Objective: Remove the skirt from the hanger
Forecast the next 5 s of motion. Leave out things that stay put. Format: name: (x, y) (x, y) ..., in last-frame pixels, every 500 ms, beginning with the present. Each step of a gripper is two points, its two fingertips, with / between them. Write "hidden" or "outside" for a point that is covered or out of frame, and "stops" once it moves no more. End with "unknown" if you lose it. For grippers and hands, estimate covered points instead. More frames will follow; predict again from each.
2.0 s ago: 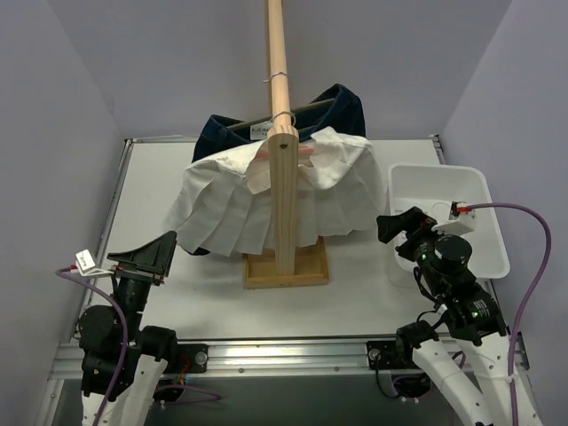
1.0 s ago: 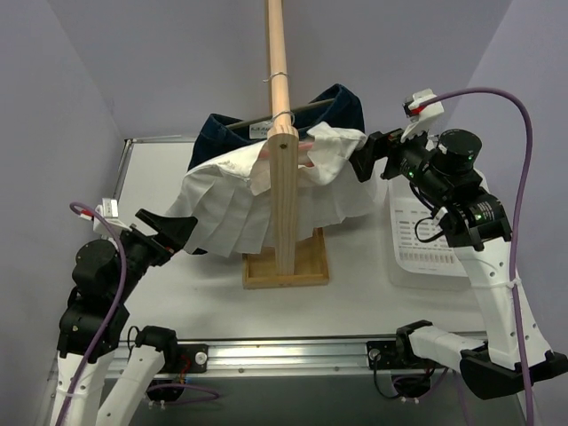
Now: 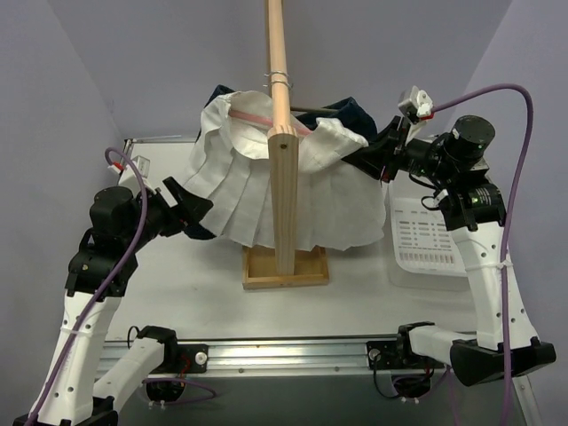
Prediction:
white pleated skirt: (286, 178) (296, 176) (310, 179) (316, 162) (325, 177) (332, 200) (332, 220) (312, 229) (303, 224) stops
pink hanger: (282, 127) (288, 129) (307, 129) (326, 107) (327, 132) (328, 154) (315, 181) (285, 196) (275, 193) stops
dark blue denim skirt: (282, 160) (293, 164) (286, 158) (281, 154) (281, 155) stops
robot's left gripper: (189, 210)/(212, 201) (192, 206)/(214, 198) (197, 201)/(217, 195) (200, 196)/(221, 193) (198, 177)/(220, 180) (211, 175)/(230, 182) (216, 169)/(234, 180) (237, 171)/(247, 167) (244, 170)/(254, 161) (254, 171)/(268, 161) (262, 168)/(275, 159)
robot's right gripper: (343, 152)/(343, 151) (349, 150)/(349, 150) (368, 139)/(368, 139) (386, 119)/(386, 119) (389, 145)/(389, 145) (386, 166)/(386, 165) (371, 186)/(371, 186) (329, 196)/(329, 196) (319, 189)/(319, 189) stops

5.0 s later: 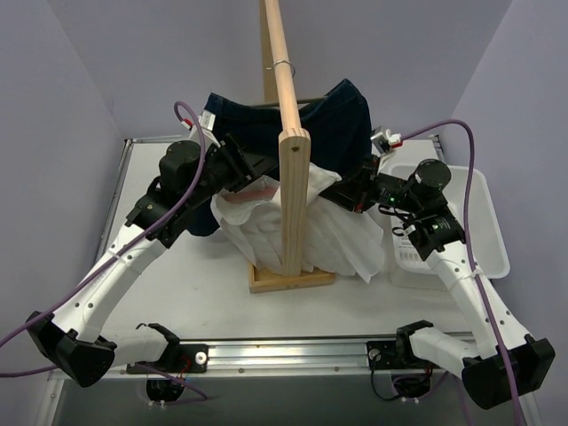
white pleated skirt: (299, 223) (302, 220) (307, 216) (310, 213) (312, 211) (304, 216) (296, 217) (295, 218) (296, 218) (296, 218) (294, 222)
pink hanger: (272, 193) (277, 192) (280, 190) (280, 190) (280, 191) (278, 196) (278, 200) stops
robot's left gripper: (264, 168)/(278, 159) (275, 170)/(276, 170) (277, 168)/(278, 168) (274, 166)/(274, 166) (274, 167)/(274, 167) (272, 174)/(272, 174) (268, 180)/(269, 180) stops
robot's right gripper: (317, 189)/(318, 189) (321, 187)/(324, 183) (328, 185)/(343, 177) (348, 179)/(353, 177) (367, 166)/(367, 166) (372, 165)/(381, 166) (357, 157)/(376, 151) (332, 158)/(344, 152) (328, 158)/(335, 154) (327, 156)/(327, 155) (349, 160)/(349, 160)

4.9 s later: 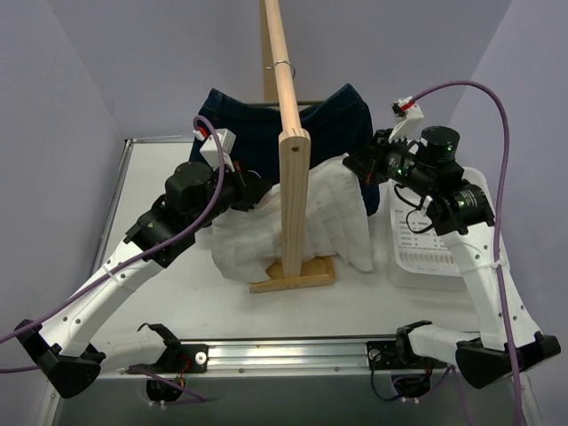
white pleated skirt: (295, 222) (293, 226) (289, 238) (293, 239) (289, 244) (312, 223) (329, 222) (385, 184) (434, 195) (470, 177) (472, 203)
pink hanger: (278, 202) (280, 203) (284, 205) (288, 193) (300, 179) (267, 186) (250, 176) (257, 186) (269, 189) (274, 191) (274, 194)
dark blue denim skirt: (283, 158) (282, 158) (283, 158) (284, 158) (284, 158) (273, 158) (256, 176) (254, 176) (256, 176) (259, 174) (262, 175)
grey hanger: (280, 105) (280, 105) (280, 105) (280, 105) (280, 105) (268, 109) (248, 121) (242, 123) (245, 122) stops
wooden clothes rack: (288, 162) (288, 162) (288, 162) (288, 162) (288, 162) (270, 166) (253, 172) stops
robot's left gripper: (269, 182)/(270, 182) (267, 182)/(268, 182) (267, 182)/(267, 182) (262, 166)/(262, 166) (275, 152)/(275, 152) (234, 158)/(234, 158) (207, 146)/(207, 146) (235, 159)/(235, 159) (250, 165)/(250, 165) (255, 168)/(256, 168) (257, 170)/(257, 170)
robot's right gripper: (345, 157)/(345, 157) (356, 173)/(356, 173) (358, 195)/(358, 195) (359, 219)/(359, 219) (335, 207)/(335, 207) (370, 166)/(370, 166) (397, 157)/(397, 157) (452, 116)/(452, 116) (536, 90)/(536, 90) (558, 59)/(558, 59) (546, 84)/(546, 84)

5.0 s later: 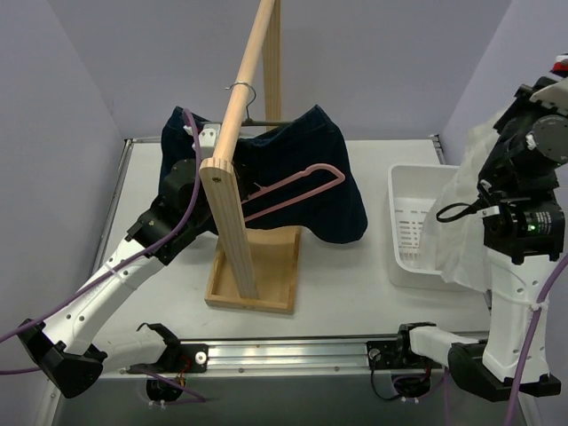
white pleated skirt: (470, 209) (439, 232) (442, 205) (433, 203) (428, 224) stops
pink hanger: (274, 194) (271, 207) (269, 210) (270, 214) (273, 221) (274, 227) (273, 229) (272, 234) (278, 239) (290, 236) (342, 193)
robot's left gripper: (257, 170)/(257, 170) (255, 181)/(256, 181) (254, 185)/(254, 185) (255, 189)/(256, 189) (258, 195)/(258, 195) (258, 201)/(258, 201) (260, 200)/(260, 200) (259, 206)/(259, 206) (243, 198)/(269, 214) (223, 197)/(254, 209) (226, 198)/(256, 209)
robot's right gripper: (540, 89)/(540, 89) (478, 144)/(478, 144) (501, 95)/(501, 95) (473, 148)/(473, 148) (413, 199)/(447, 210) (372, 191)/(399, 183) (310, 233)/(320, 214) (307, 225)/(307, 225) (313, 232)/(313, 232) (332, 230)/(332, 230) (395, 200)/(395, 200)

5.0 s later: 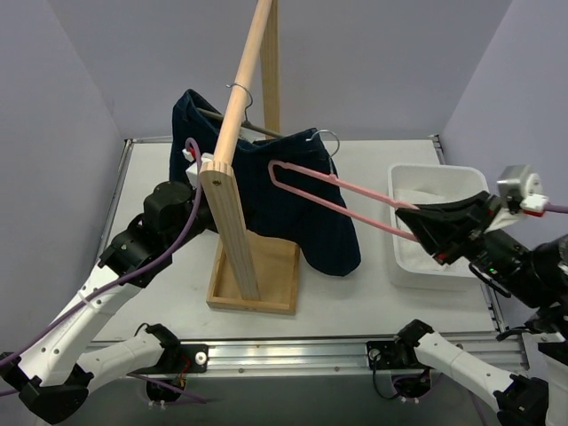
pink hanger: (342, 193) (385, 151) (326, 79) (318, 54) (297, 48) (286, 65) (260, 66) (268, 70) (258, 65) (266, 73) (266, 68)
dark blue denim skirt: (264, 186) (260, 176) (247, 178) (248, 174) (254, 173) (255, 173) (256, 174) (255, 173) (253, 172) (246, 177) (246, 179)
robot's left gripper: (225, 198)/(256, 209) (229, 200)/(259, 210) (234, 204)/(263, 214) (233, 211)/(262, 221) (233, 211)/(262, 222) (233, 211)/(262, 222) (233, 212)/(262, 222) (235, 213)/(264, 223) stops
robot's right gripper: (394, 200)/(394, 200) (453, 164)/(453, 164) (375, 69)/(375, 69) (353, 50)/(353, 50) (343, 34)/(343, 34) (330, 51)/(330, 51) (326, 75)/(341, 65) (333, 97)/(346, 75) (319, 125)/(328, 108) (310, 138)/(318, 122) (310, 154)/(316, 140)

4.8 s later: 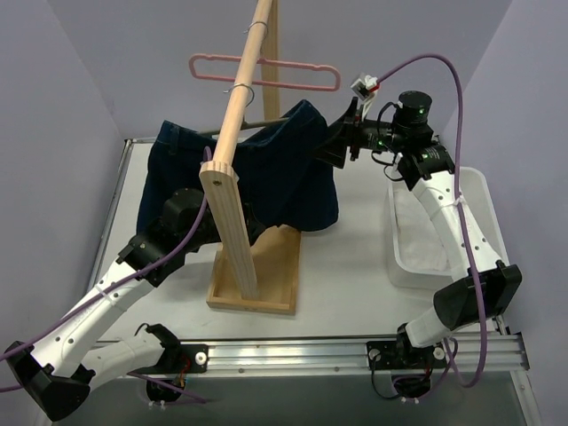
dark blue denim skirt: (241, 179) (254, 177) (247, 178) (258, 181) (277, 189) (294, 212) (296, 238) (294, 249) (293, 250) stops
grey hanger: (240, 126) (244, 124) (242, 125) (258, 124) (274, 132) (292, 157) (289, 191) (274, 209) (271, 209) stops
robot's left gripper: (237, 215)/(265, 226) (237, 216)/(265, 226) (236, 215)/(264, 226) (240, 214)/(266, 226) (257, 214)/(279, 228) (273, 219)/(287, 233) (270, 207)/(283, 213) (268, 193)/(284, 196) (268, 191)/(279, 194) (274, 196)/(274, 196) (273, 196)/(273, 196)
robot's right gripper: (308, 151)/(314, 137) (308, 141)/(312, 125) (292, 134)/(292, 133) (302, 137)/(302, 136) (330, 143)/(330, 142) (333, 166)/(333, 165) (332, 204)/(333, 204) (316, 217)/(317, 216) (310, 223)/(310, 222) (306, 214)/(316, 203) (306, 209)/(312, 203)

